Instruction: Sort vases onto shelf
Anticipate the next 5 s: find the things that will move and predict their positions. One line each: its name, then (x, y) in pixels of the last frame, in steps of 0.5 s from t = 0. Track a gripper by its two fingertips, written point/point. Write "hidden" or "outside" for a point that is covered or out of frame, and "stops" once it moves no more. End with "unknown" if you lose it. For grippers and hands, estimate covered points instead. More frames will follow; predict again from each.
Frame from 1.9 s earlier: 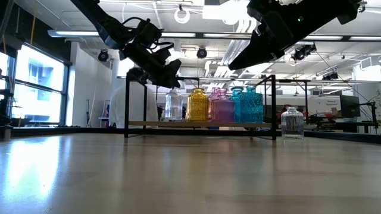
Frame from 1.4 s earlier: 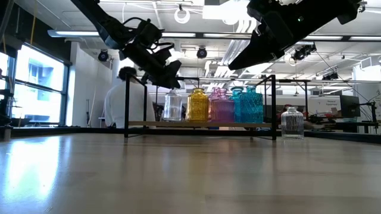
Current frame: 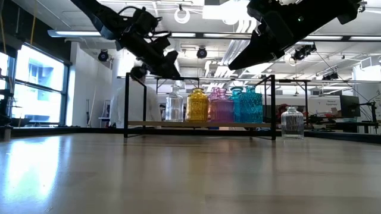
robot's left gripper: (173, 77)/(179, 76) (176, 81)/(176, 81) (177, 99)/(177, 99) (174, 99)/(174, 99) (174, 98)/(174, 98) (175, 95)/(175, 95) (180, 55)/(180, 55) (125, 26)/(125, 26) (57, 27)/(57, 27) (97, 27)/(97, 26) (141, 33)/(141, 33)
robot's right gripper: (229, 68)/(229, 68) (229, 68)/(229, 68) (230, 68)/(230, 68) (230, 68)/(230, 68) (230, 68)/(230, 68) (230, 68)/(230, 68) (230, 68)/(230, 68) (230, 68)/(230, 68) (240, 68)/(240, 68) (262, 57)/(262, 57) (279, 57)/(279, 57)

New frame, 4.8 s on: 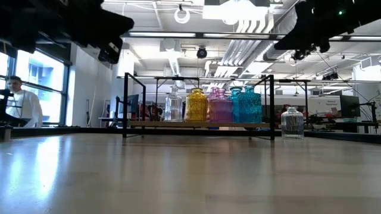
clear glass vase: (292, 124) (292, 124) (292, 124) (294, 122) (303, 113) (311, 104) (304, 91) (241, 85) (191, 98) (167, 118) (163, 121)
robot's left gripper: (132, 24)/(132, 24) (146, 37)/(146, 37) (148, 45)/(148, 45) (148, 45)/(148, 45) (148, 45)/(148, 45) stops
robot's right gripper: (274, 46)/(274, 46) (284, 79)/(292, 81) (284, 103)/(299, 104) (285, 112)/(297, 112) (287, 111)/(294, 112) (295, 97)/(302, 98) (301, 72)/(306, 75) (231, 60)/(234, 66) (165, 80)/(170, 82) (159, 100)/(164, 101) (155, 102)/(165, 103)

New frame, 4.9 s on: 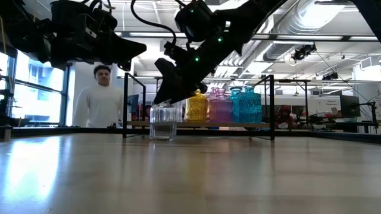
clear glass vase: (163, 121) (163, 121) (163, 121) (163, 121) (163, 121) (163, 121) (161, 121) (161, 118) (161, 109) (161, 98) (167, 98)
robot's left gripper: (146, 48)/(146, 48) (148, 50)/(148, 50) (162, 66)/(162, 66) (156, 62)/(161, 59) (163, 79)/(167, 77) (163, 88)/(163, 88) (162, 101)/(161, 101) (162, 102)/(162, 102) (167, 78)/(166, 78) stops
robot's right gripper: (156, 102)/(164, 104) (158, 72)/(168, 76) (205, 59)/(205, 59) (224, 62)/(224, 62) stops

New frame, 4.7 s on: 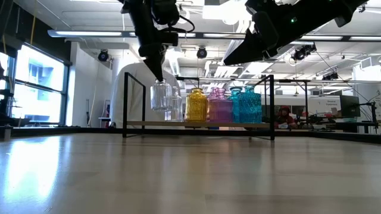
clear glass vase: (161, 96) (171, 100) (171, 99) (172, 100) (172, 100) (172, 103) (173, 106) stops
robot's left gripper: (161, 80)/(161, 80) (170, 85)/(170, 85) (171, 85)/(171, 85) (172, 85)/(172, 86) (172, 86)/(172, 86) (172, 86)/(172, 86) (171, 91)/(171, 91) (172, 94)/(172, 94) (172, 94)/(172, 95) (172, 92)/(172, 93) (180, 75)/(181, 77)

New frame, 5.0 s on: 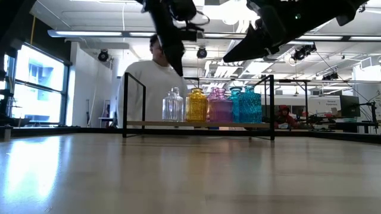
clear ribbed glass vase: hidden hidden hidden hidden hidden hidden hidden hidden hidden (69, 72) (147, 68)
robot's left gripper: (180, 75)/(181, 77) (180, 49)/(180, 49) (150, 26)/(150, 26) (39, 18)/(39, 18) outside outside outside outside outside (75, 50)/(76, 50) (142, 54)/(142, 53)
robot's right gripper: (224, 59)/(224, 59) (215, 54)/(215, 54) (211, 36)/(211, 36) (206, 47)/(206, 47) (207, 51)/(207, 51) (207, 51)/(207, 51) (207, 51)/(207, 51) (207, 51)/(207, 51) (207, 52)/(207, 52) (210, 58)/(210, 58) (211, 62)/(211, 62)

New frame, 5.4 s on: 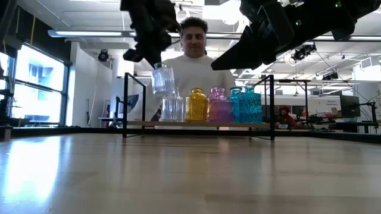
clear ribbed glass vase: (163, 80) (161, 83) (154, 101) (145, 116) (136, 122) (132, 123) stops
robot's left gripper: (157, 68)/(157, 68) (157, 71)/(157, 71) (150, 84)/(149, 84) (146, 94)/(145, 94) (142, 105)/(140, 105) (145, 101)/(137, 101) (133, 86)/(133, 83) (132, 97)/(136, 94) (129, 106)/(134, 103) (133, 106)/(137, 103) (133, 105)/(134, 104)
robot's right gripper: (213, 66)/(213, 66) (214, 68)/(214, 69) (215, 70)/(215, 70) (215, 70)/(215, 70) (216, 72)/(216, 72) stops

